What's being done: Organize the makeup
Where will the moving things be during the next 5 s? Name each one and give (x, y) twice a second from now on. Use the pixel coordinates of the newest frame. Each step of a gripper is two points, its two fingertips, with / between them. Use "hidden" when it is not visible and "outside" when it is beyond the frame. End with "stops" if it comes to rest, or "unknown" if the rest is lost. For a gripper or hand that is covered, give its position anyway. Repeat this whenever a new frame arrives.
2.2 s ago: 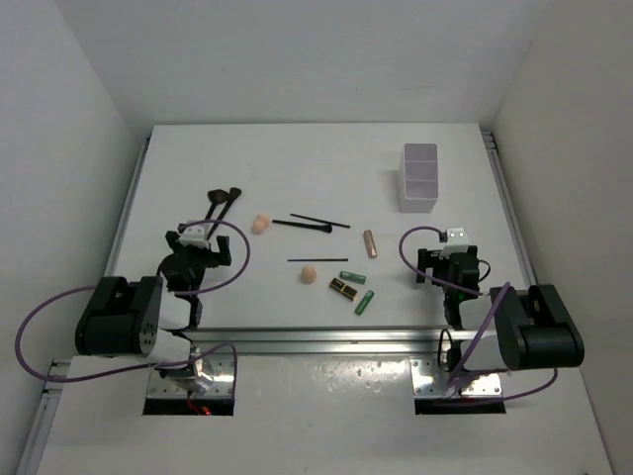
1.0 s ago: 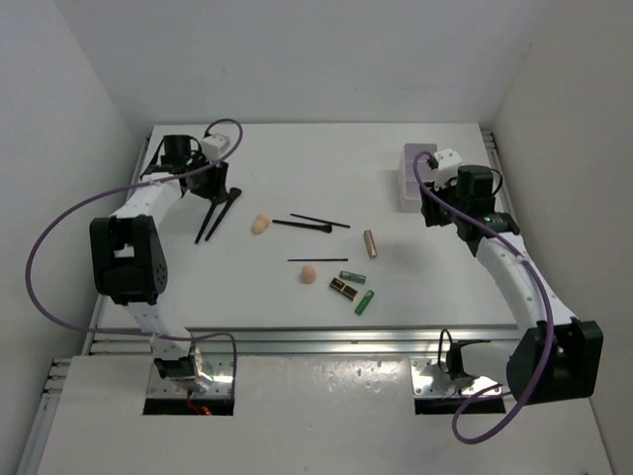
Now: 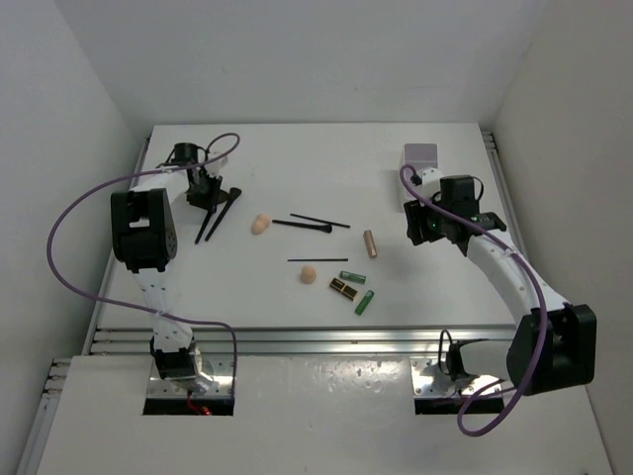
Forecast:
large black fan brush: (210, 215) (207, 186) (235, 148) (293, 135) (302, 146) (315, 146) (370, 130) (433, 118) (435, 136) (432, 154) (431, 157)
robot's left gripper: (210, 209)/(215, 211) (208, 206)/(210, 206) (230, 115)/(232, 115) (297, 133)/(299, 134) (304, 145)/(306, 146) (302, 149)/(308, 152) (256, 137)/(285, 152) (210, 172)/(240, 185) (208, 194)/(237, 206) (209, 205)/(233, 215) (213, 203)/(230, 209)
robot's right gripper: (408, 233)/(425, 227) (405, 232)/(423, 225) (321, 183)/(341, 169) (280, 167)/(295, 159) (289, 163)/(301, 159) (296, 164)/(299, 163) (376, 130)/(379, 129) (425, 130)/(428, 130) (428, 138)/(431, 138) (415, 155)/(441, 155) (410, 156)/(439, 151)

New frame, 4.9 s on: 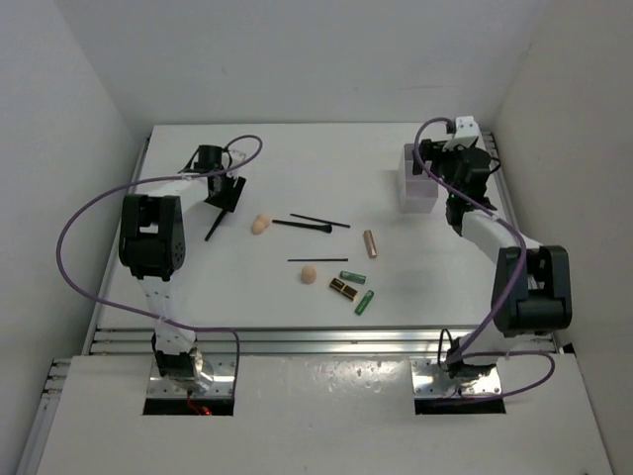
black round powder brush: (223, 214) (224, 213) (229, 203) (251, 148) (298, 143) (305, 149) (328, 148) (437, 104) (429, 131) (429, 147) (428, 153)
robot's left gripper: (211, 199)/(231, 208) (226, 208)/(231, 210) (231, 209)/(233, 210) (257, 135)/(259, 136) (303, 136)/(305, 138) (307, 147)/(309, 148) (295, 147)/(322, 168) (234, 164)/(267, 179) (221, 182)/(253, 194) (223, 184)/(254, 196) (216, 194)/(248, 205)
robot's right gripper: (414, 150)/(444, 147) (408, 170)/(438, 162) (408, 178)/(437, 168) (326, 174)/(348, 157) (285, 165)/(300, 153) (293, 160)/(298, 157) (316, 156)/(319, 154) (427, 111)/(431, 111) (422, 131)/(426, 131) (414, 142)/(432, 142) (396, 129)/(426, 124)

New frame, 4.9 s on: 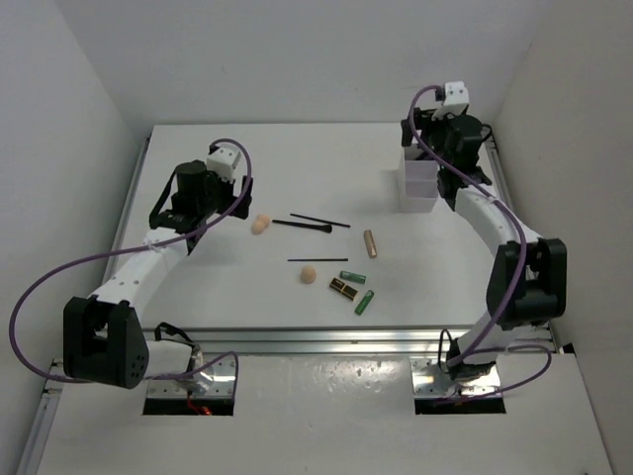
rose-gold tube: (370, 243) (370, 243) (370, 243) (369, 244) (375, 242) (403, 198) (417, 178) (417, 183) (410, 191) stops
robot's left gripper: (218, 187)/(250, 198) (215, 219)/(246, 228) (208, 217)/(241, 224) (209, 216)/(241, 223) (209, 216)/(241, 223) (208, 219)/(240, 225) (205, 222)/(237, 227) (206, 224)/(238, 231) (206, 224)/(238, 232) (204, 227)/(235, 236) (204, 236)/(236, 241)
robot's right gripper: (404, 122)/(434, 118) (353, 211)/(372, 203) (362, 236)/(379, 230) (363, 240)/(371, 237) (371, 236)/(375, 235) (395, 185)/(400, 184) (424, 159)/(428, 159) (419, 182)/(423, 182) (399, 185)/(427, 181) (373, 252)/(390, 244) (366, 280)/(391, 292)

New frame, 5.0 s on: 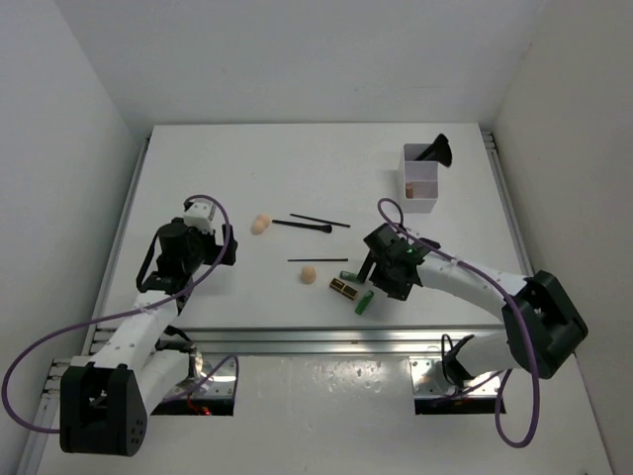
green tube: (364, 302) (364, 302) (365, 302) (371, 299) (390, 246) (410, 188) (416, 184) (415, 188) (416, 193) hidden hidden
robot's left gripper: (204, 237)/(236, 242) (203, 236)/(235, 241) (202, 241)/(235, 246) (200, 239)/(233, 243) (199, 240)/(232, 244) (204, 230)/(235, 240) (219, 217)/(247, 231) (221, 219)/(248, 233) (223, 218)/(251, 234) (224, 232)/(252, 247) (222, 233)/(251, 248)
robot's right gripper: (364, 281)/(388, 293) (365, 289)/(385, 302) (368, 294)/(381, 303) (375, 297)/(379, 300) (391, 261)/(396, 262) (410, 169)/(416, 168) (416, 164)/(421, 164) (415, 177)/(420, 177) (409, 175)/(437, 171) (353, 251)/(363, 239) (354, 279)/(362, 267)

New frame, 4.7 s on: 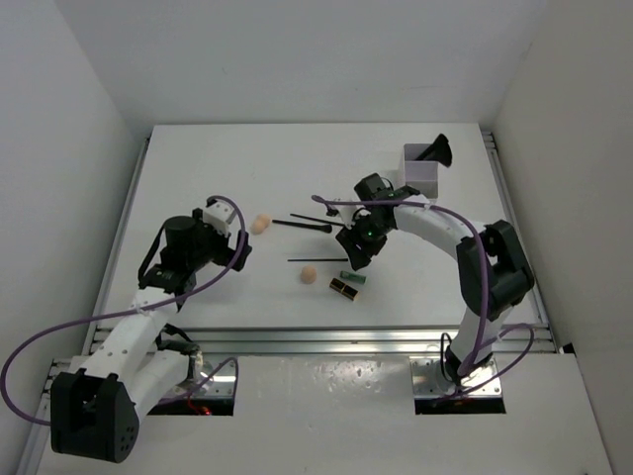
robot's right gripper: (354, 268)/(362, 257) (353, 278)/(360, 268) (355, 277)/(360, 270) (365, 274)/(367, 271) (423, 178)/(427, 177) (430, 180)/(434, 180) (423, 178)/(427, 178) (420, 189)/(424, 189) (417, 192)/(426, 193) (423, 187)/(437, 188) (430, 183)/(439, 184)

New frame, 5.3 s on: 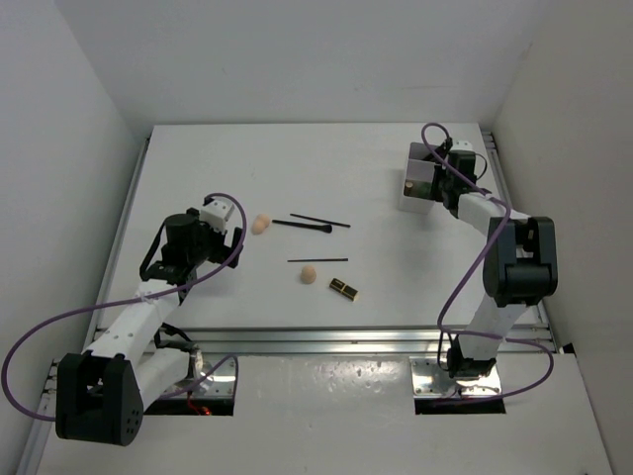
black and gold lipstick: (343, 289) (343, 289) (343, 289) (343, 289) (343, 289) (343, 289) hidden hidden (434, 171) (432, 175) (430, 180)
robot's right gripper: (434, 190)/(442, 191) (434, 194)/(435, 194) (434, 194)/(436, 194) (431, 179)/(451, 179) (352, 247)/(369, 225) (337, 300)/(347, 280) (340, 288)/(343, 283) (379, 207)/(386, 205) (432, 176)/(439, 176) (427, 176)/(434, 176) (426, 178)/(433, 178)

